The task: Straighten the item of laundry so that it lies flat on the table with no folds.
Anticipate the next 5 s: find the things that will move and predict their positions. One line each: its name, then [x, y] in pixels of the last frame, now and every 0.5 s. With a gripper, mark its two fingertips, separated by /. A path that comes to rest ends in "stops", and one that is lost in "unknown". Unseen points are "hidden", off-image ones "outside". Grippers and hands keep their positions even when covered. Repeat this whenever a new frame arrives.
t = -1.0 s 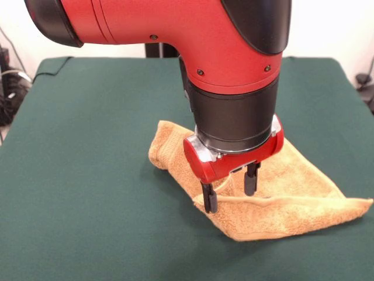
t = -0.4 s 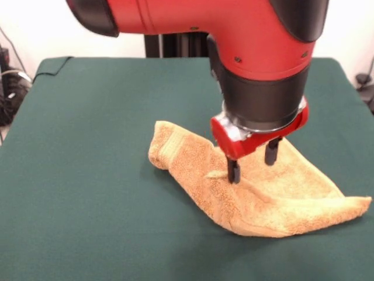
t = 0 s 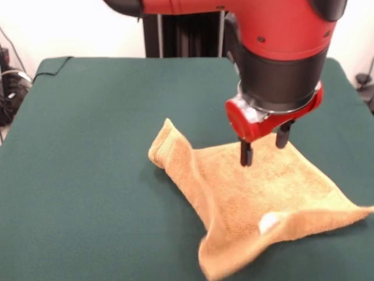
orange towel: [250, 197] [248, 208] stops
gripper: [281, 145]/[256, 159] [306, 119]/[281, 133] [304, 107]/[279, 118] [282, 128]/[256, 135] [268, 131]/[242, 137] [246, 133]/[219, 139] [217, 135]/[190, 140] [186, 137]/[159, 141] [161, 129]/[135, 131] [145, 123]/[119, 122] [152, 126]/[126, 123]

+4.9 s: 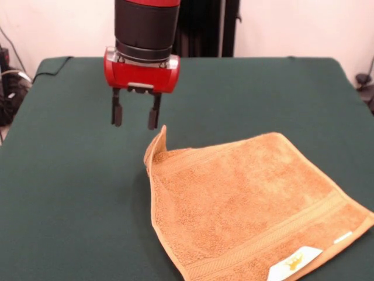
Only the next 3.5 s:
gripper: [149, 127]/[123, 124] [179, 125]/[155, 119] [179, 131]/[158, 123] [160, 145]/[142, 137] [162, 147]/[145, 139] [163, 147]/[145, 139] [167, 149]/[149, 141] [169, 147]/[151, 139]

